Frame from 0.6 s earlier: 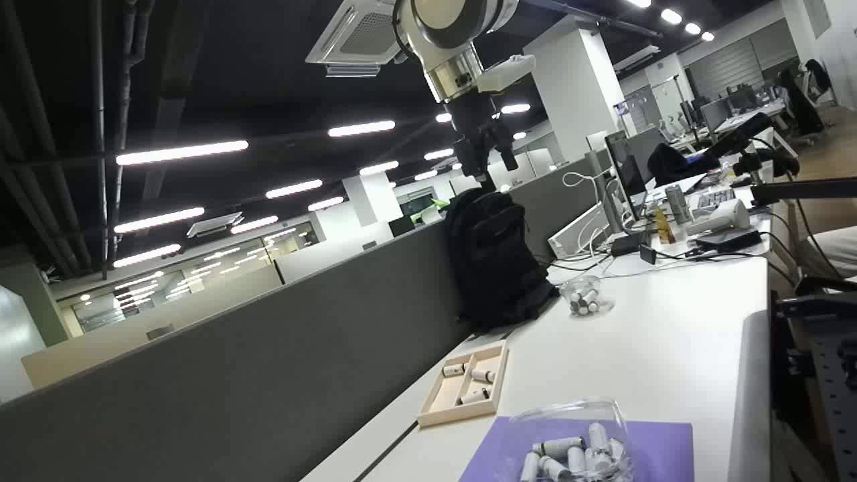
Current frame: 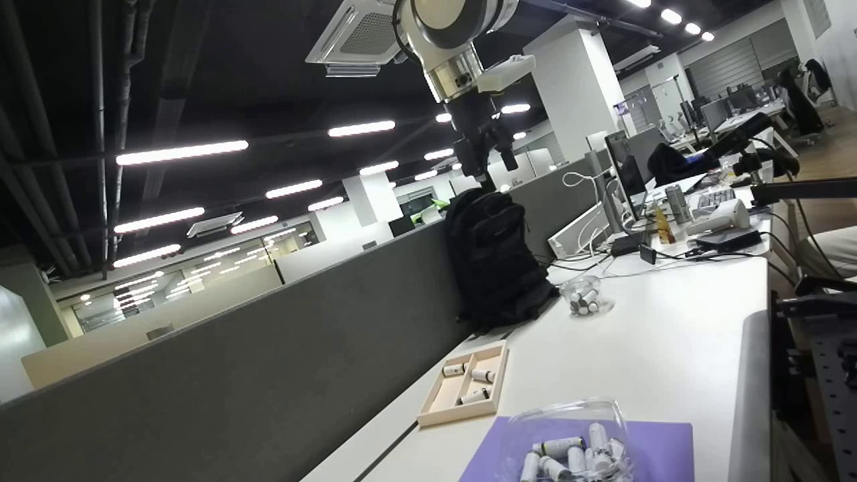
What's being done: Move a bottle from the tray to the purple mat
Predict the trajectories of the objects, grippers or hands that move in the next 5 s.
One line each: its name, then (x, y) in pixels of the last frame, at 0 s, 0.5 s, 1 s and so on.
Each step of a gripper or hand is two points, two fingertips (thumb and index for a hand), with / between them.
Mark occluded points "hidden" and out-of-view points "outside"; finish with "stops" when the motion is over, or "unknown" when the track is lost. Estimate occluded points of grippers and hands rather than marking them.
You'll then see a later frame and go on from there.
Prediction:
human hand: outside outside (838, 142)/(822, 151) (807, 151)/(790, 162) (829, 123)/(810, 131) outside (847, 133)/(832, 141) (841, 136)/(823, 146) (844, 136)/(826, 145) (846, 135)/(829, 145) outside
gripper: (510, 170)/(491, 191) (509, 173)/(490, 193) (516, 237)/(498, 258) (503, 288)/(481, 309) (493, 300)/(469, 319) (491, 304)/(467, 323) (492, 336)/(473, 357) (485, 354)/(468, 374) (485, 364)/(470, 383) (483, 374)/(477, 382) (473, 365)/(469, 370)

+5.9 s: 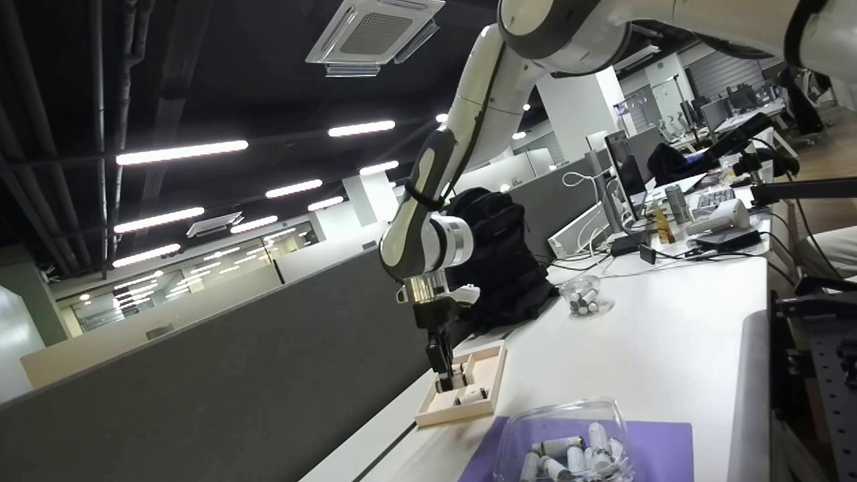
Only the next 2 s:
small white bottle with dark band: (454, 382) (482, 400) (507, 418) (516, 425) (516, 424)
gripper: (450, 384)/(449, 388) (473, 401)/(473, 406) (504, 415)/(504, 422) (502, 403)/(502, 421) (491, 353)/(484, 376)

